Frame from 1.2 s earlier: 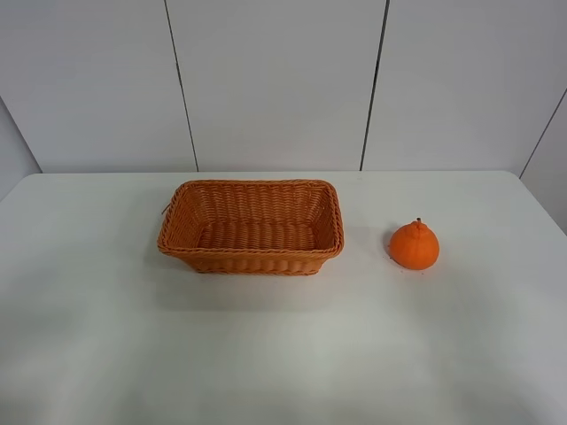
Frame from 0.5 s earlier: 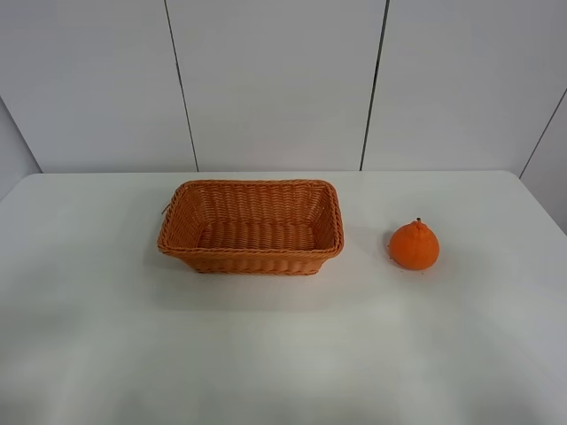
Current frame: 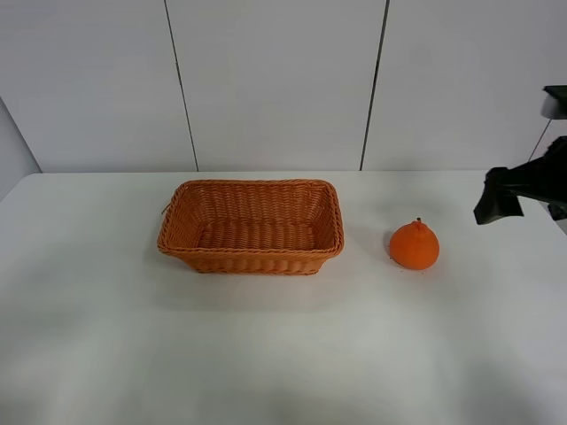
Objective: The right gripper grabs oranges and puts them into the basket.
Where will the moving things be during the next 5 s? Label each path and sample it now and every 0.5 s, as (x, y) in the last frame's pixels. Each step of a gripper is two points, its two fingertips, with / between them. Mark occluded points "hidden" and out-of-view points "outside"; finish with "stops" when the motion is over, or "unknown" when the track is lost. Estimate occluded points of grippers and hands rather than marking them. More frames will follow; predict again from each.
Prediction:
orange with stem: (414, 245) (414, 245) (413, 246) (419, 234) (431, 214) (429, 190) (377, 153) (277, 200) (263, 219) (262, 226) (262, 226)
black right gripper: (479, 223)/(555, 220) (428, 224)/(487, 219) (400, 239)/(452, 233) (404, 235)/(448, 228) (421, 214)/(454, 205) (423, 189)/(449, 179) (370, 153)/(395, 142) (269, 202)/(291, 188) (246, 223)/(284, 204) (250, 190)/(297, 167) (349, 159)/(397, 148)

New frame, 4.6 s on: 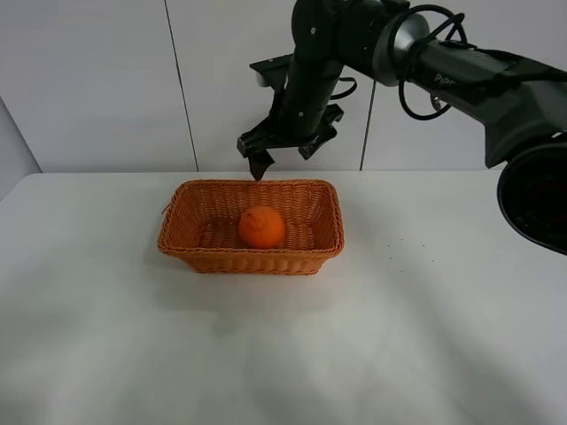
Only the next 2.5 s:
black right gripper: (258, 181)/(306, 159) (371, 153)/(419, 145) (417, 159)/(469, 154) (466, 222)/(521, 217) (534, 325)/(565, 320) (564, 363)/(565, 359)

